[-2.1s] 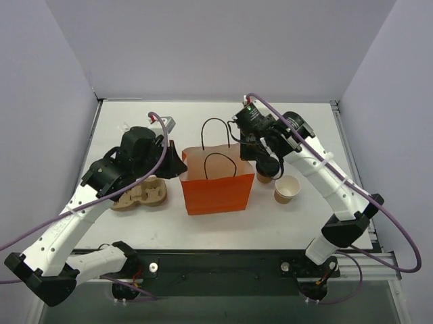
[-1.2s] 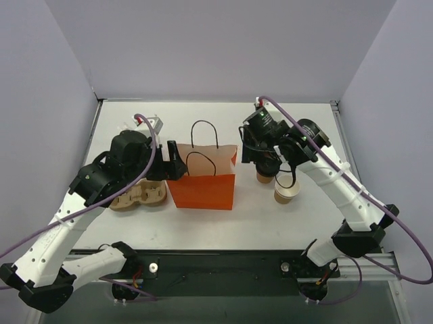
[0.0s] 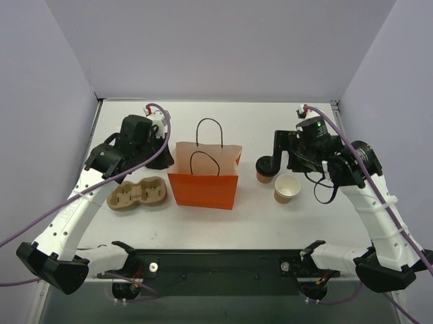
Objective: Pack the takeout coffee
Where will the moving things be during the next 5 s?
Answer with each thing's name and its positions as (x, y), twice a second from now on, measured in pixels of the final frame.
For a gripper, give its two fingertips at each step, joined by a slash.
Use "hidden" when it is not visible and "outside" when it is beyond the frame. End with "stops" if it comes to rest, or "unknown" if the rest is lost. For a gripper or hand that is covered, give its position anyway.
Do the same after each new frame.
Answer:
orange paper bag: (205, 176) (210, 180) (210, 185) stops
brown coffee cup with black lid: (267, 169) (267, 169) (267, 169) (267, 169) (267, 170) (269, 170) (270, 163) (263, 145) (243, 150) (227, 165) (218, 179)
robot's left gripper: (172, 162)/(172, 162) (181, 175)/(181, 175) (176, 176)/(180, 177) (165, 170)/(177, 173) (159, 170)/(172, 173) (156, 171)/(170, 173) (159, 165)/(173, 167) (171, 158)/(176, 159) (180, 157)/(180, 157) (179, 148)/(187, 151) (171, 157)/(183, 159)
robot's right gripper: (273, 163)/(301, 163) (268, 156)/(291, 157) (262, 158)/(284, 158) (258, 160)/(279, 160) (260, 164)/(279, 164) (261, 165)/(278, 165) (267, 158)/(285, 157) (263, 141)/(283, 137) (249, 154)/(267, 143) (225, 171)/(241, 155) (220, 183)/(234, 167)

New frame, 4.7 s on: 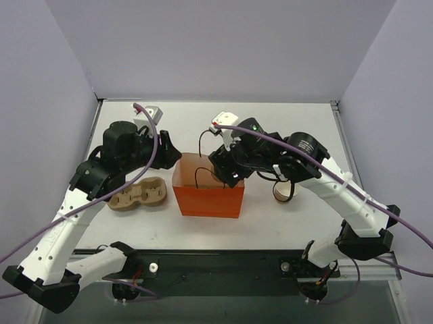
orange paper bag: (209, 185) (208, 188) (211, 189) (213, 186) (216, 193) (214, 200) (213, 201) (214, 201) (215, 198) (218, 191) (219, 189)
brown coffee cup with black lid: (221, 172) (216, 184) hidden hidden hidden hidden hidden hidden hidden hidden hidden
robot's left gripper: (168, 152)/(181, 154) (172, 161)/(181, 163) (187, 160)/(187, 160) (186, 167)/(186, 167) (184, 184)/(184, 184) (181, 194)/(181, 194) (180, 197)/(180, 197) (181, 198)/(181, 198) (181, 197)/(181, 197) (187, 183)/(187, 183) (188, 183)/(188, 183)
robot's right gripper: (223, 175)/(237, 160) (218, 188)/(231, 171) (219, 186)/(232, 169) (221, 192)/(233, 174) (221, 213)/(227, 194) (220, 208)/(224, 189) (222, 210)/(224, 191) (227, 212)/(227, 193) (224, 204)/(223, 185) (232, 194)/(230, 176) (232, 193)/(230, 176)

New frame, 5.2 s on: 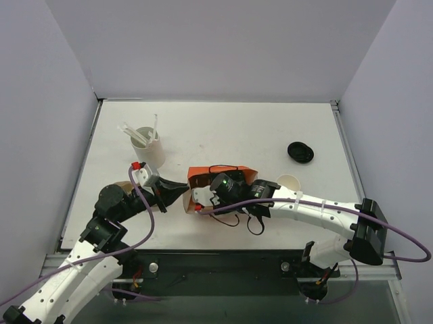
orange paper bag: (219, 190) (220, 190) (220, 190) (218, 189) (215, 186) (211, 182) (207, 179) (206, 178) (203, 177) stops
robot's left gripper: (189, 185)/(189, 185) (190, 190)/(190, 190) (191, 191)/(191, 191) (191, 191)/(191, 191) (190, 190)/(190, 190) (186, 188)/(186, 188) (164, 189)/(173, 190) (165, 205)/(174, 198) (173, 203)/(180, 197) (178, 196)/(178, 196) (178, 196)/(178, 196)
robot's right gripper: (232, 194)/(231, 176) (231, 194)/(229, 177) (232, 194)/(230, 177) (227, 189)/(226, 171) (222, 193)/(222, 175) (218, 188)/(220, 172) (216, 188)/(220, 171) (214, 187)/(219, 171) (213, 186)/(218, 170) (212, 187)/(218, 171) (211, 192)/(214, 175)

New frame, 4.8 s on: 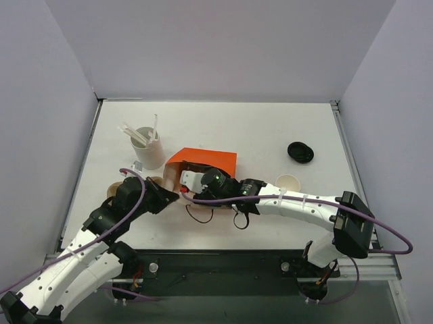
robot's right gripper: (210, 191)/(215, 174) (209, 187)/(212, 171) (211, 183)/(214, 166) (217, 182)/(220, 165) (217, 183)/(219, 166) (216, 179)/(217, 163) (213, 178)/(214, 162) (213, 177)/(215, 160) (214, 176)/(215, 160) (214, 178)/(216, 162) (216, 179)/(218, 163)

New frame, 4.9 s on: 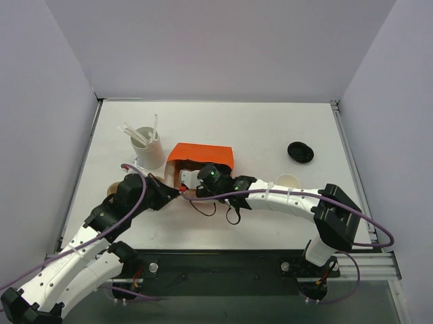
orange paper bag: (200, 171) (202, 169) (202, 169) (202, 169) (204, 171) (205, 172) (207, 173) (208, 172) (211, 170) (214, 167) (216, 166)
robot's left gripper: (179, 192)/(179, 192) (180, 191)/(180, 191) (181, 190)/(181, 190) (181, 190)/(181, 190) (182, 189)/(182, 189) (182, 187)/(182, 187) (181, 186)/(183, 184) (172, 187)/(184, 179) (156, 176)/(173, 170) (145, 174)/(165, 170) (135, 173)/(159, 169)
robot's right gripper: (216, 179)/(218, 163) (216, 175)/(219, 160) (216, 173)/(219, 158) (216, 174)/(219, 157) (218, 180)/(222, 159) (218, 184)/(222, 162) (220, 190)/(224, 168) (218, 189)/(223, 168) (219, 185)/(226, 163) (220, 172)/(229, 156) (220, 148)/(235, 135)

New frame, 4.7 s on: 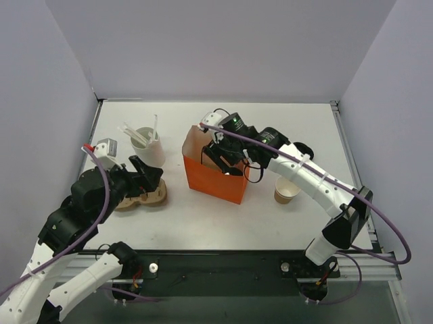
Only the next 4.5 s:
white wrapped straw: (154, 134) (154, 134) (154, 134) hidden (154, 134) (153, 130) (159, 115) (174, 118) (194, 140) hidden
robot's left gripper: (139, 173)/(162, 169) (135, 173)/(160, 169) (134, 153)/(159, 149) (130, 141)/(147, 135) (143, 116)/(158, 115) (153, 112)/(155, 112) (161, 89)/(161, 89) (157, 64)/(157, 64) (194, 116)/(196, 116) (172, 119)/(194, 122)
robot's right gripper: (220, 162)/(231, 148) (223, 147)/(237, 137) (235, 149)/(258, 135) (256, 183)/(278, 167) (251, 179)/(272, 164) (258, 176)/(280, 159) (260, 174)/(282, 157) (260, 173)/(283, 156) (261, 173)/(285, 158) (261, 166)/(287, 161)

